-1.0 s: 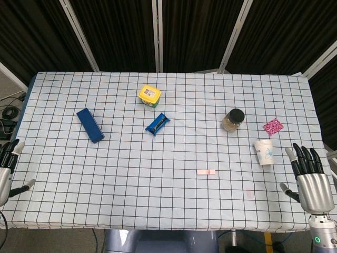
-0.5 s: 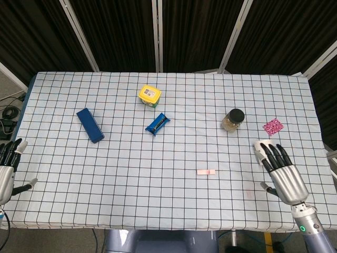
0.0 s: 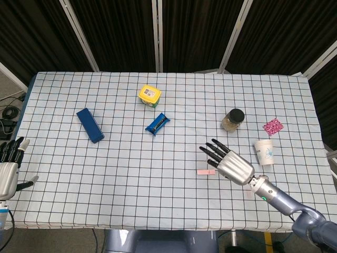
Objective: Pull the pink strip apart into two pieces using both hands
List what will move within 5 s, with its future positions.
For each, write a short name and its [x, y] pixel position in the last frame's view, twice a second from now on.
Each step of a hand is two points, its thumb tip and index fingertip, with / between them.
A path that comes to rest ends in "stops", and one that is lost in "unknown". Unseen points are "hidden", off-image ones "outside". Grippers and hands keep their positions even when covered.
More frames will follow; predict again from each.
pink paper strip: [206, 172] [206, 172] [206, 172] [206, 172] [206, 172] [204, 170] [200, 166] [182, 157] [169, 153] [166, 152] [164, 151]
pink paper strip: [206, 172] [206, 172] [206, 172] [206, 172] [206, 172] [205, 170] [200, 166] [182, 157] [170, 153] [166, 152] [165, 151]
left robot hand: [38, 177]/[29, 140] [38, 176]/[30, 140] [39, 177]/[31, 140] [39, 177]/[31, 141] [39, 177]/[31, 141] [41, 176]/[34, 140] [45, 174]/[38, 139] [72, 168]/[72, 141] [112, 162]/[114, 144] [141, 163]/[143, 148] [155, 163]/[155, 150]
right robot hand: [220, 173]/[208, 161] [207, 175]/[197, 170] [210, 175]/[203, 173] [209, 174]/[204, 173] [209, 173]/[206, 172] [207, 170]/[205, 169] [202, 166]/[200, 164] [184, 155]/[183, 153] [172, 149]/[171, 147] [169, 148]/[168, 146] [169, 147]/[168, 145]

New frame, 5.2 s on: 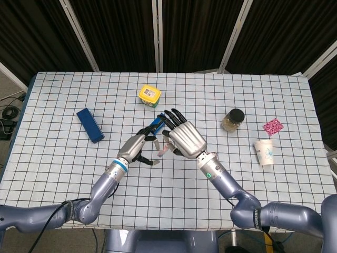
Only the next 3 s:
pink paper strip: [164, 151] [163, 151] [163, 151] [162, 151] [146, 151] [139, 154] [141, 155]
pink paper strip: [165, 150] [164, 150] [165, 151] [168, 148] [184, 139] [203, 145] [210, 156]
left robot hand: [159, 161]/[158, 150] [161, 157]/[160, 151] [160, 155]/[160, 152] [158, 154]/[158, 152] [144, 153]/[144, 151] [130, 157]/[130, 136] [108, 155]/[104, 119]
right robot hand: [168, 147]/[168, 145] [168, 148]/[167, 146] [168, 148]/[168, 146] [171, 147]/[170, 145] [188, 140]/[187, 138] [208, 145]/[203, 130] [237, 153]/[229, 122]

